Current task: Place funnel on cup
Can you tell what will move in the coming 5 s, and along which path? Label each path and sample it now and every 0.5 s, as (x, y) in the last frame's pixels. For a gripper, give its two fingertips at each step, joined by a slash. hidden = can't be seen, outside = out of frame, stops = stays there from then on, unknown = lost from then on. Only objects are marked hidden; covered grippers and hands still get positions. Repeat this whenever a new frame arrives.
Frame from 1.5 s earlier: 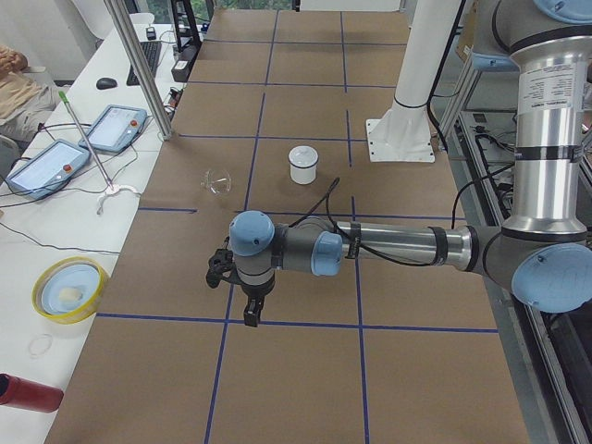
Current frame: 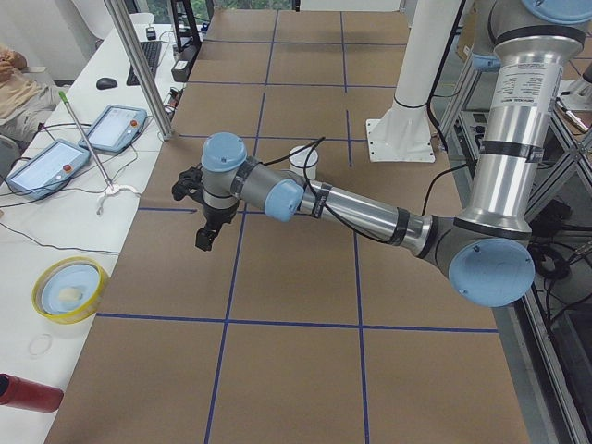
white round lid: (303, 155) (303, 155) (303, 155) (303, 155) (303, 155) (303, 155) (303, 153) (302, 150) (304, 148) (311, 148) (314, 165)
robot's left gripper: (208, 247)/(227, 223) (241, 206)/(250, 183) (280, 165)/(281, 145) (298, 158)/(296, 140) (304, 159)/(302, 142) (304, 157)/(302, 141) (303, 157)/(301, 142) (303, 154)/(302, 148) (300, 142)/(299, 135) (312, 149)/(312, 142) (312, 176)/(312, 169)

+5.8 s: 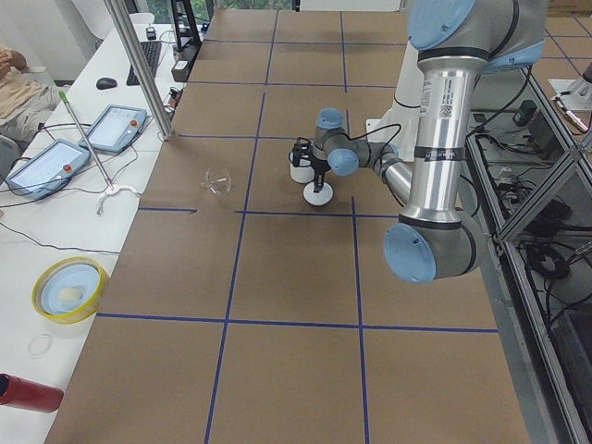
clear funnel: (217, 182) (217, 182) (217, 182) (217, 182) (217, 182) (217, 182) (217, 182) (216, 174) (215, 164) (214, 154) (240, 135)
robot's left gripper: (317, 192)/(317, 185) (317, 194)/(318, 187) (317, 195)/(318, 185) (305, 174)/(303, 154) (276, 150)/(265, 128) (248, 162)/(233, 143) (224, 177)/(208, 159) (218, 180)/(205, 166) (206, 168)/(206, 167) (204, 143)/(204, 142) (222, 107)/(221, 106)

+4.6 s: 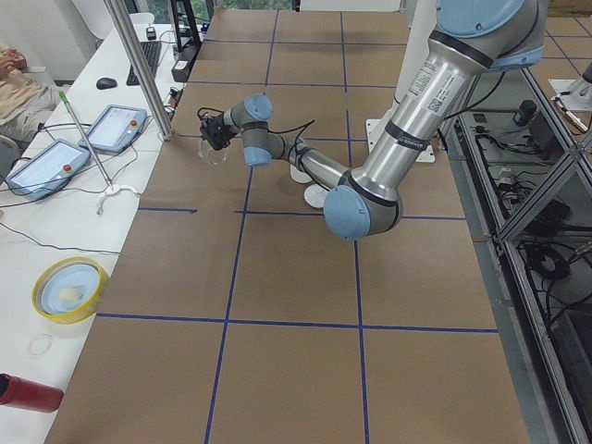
clear funnel: (214, 153) (245, 132) (275, 112) (289, 119) (297, 135) (303, 147) (303, 150) (303, 151) (303, 152) hidden hidden
robot's left gripper: (205, 137)/(204, 137) (227, 104)/(226, 103) (263, 96)/(263, 95) (287, 110)/(286, 110) (290, 129)/(290, 128) (299, 140)/(299, 139) (300, 144)/(299, 143) (298, 145)/(298, 145) (299, 148)/(297, 144) (297, 147)/(292, 132) (271, 186)/(276, 165)

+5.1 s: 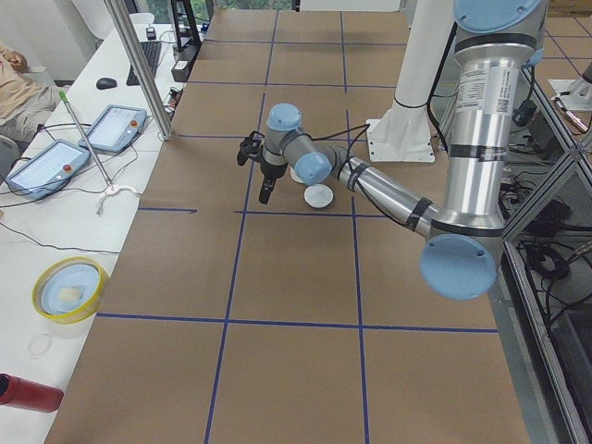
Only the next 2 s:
robot's left gripper: (263, 207)/(271, 186) (248, 305)/(262, 276) (263, 342)/(272, 308) (266, 338)/(273, 304) (262, 333)/(270, 299)

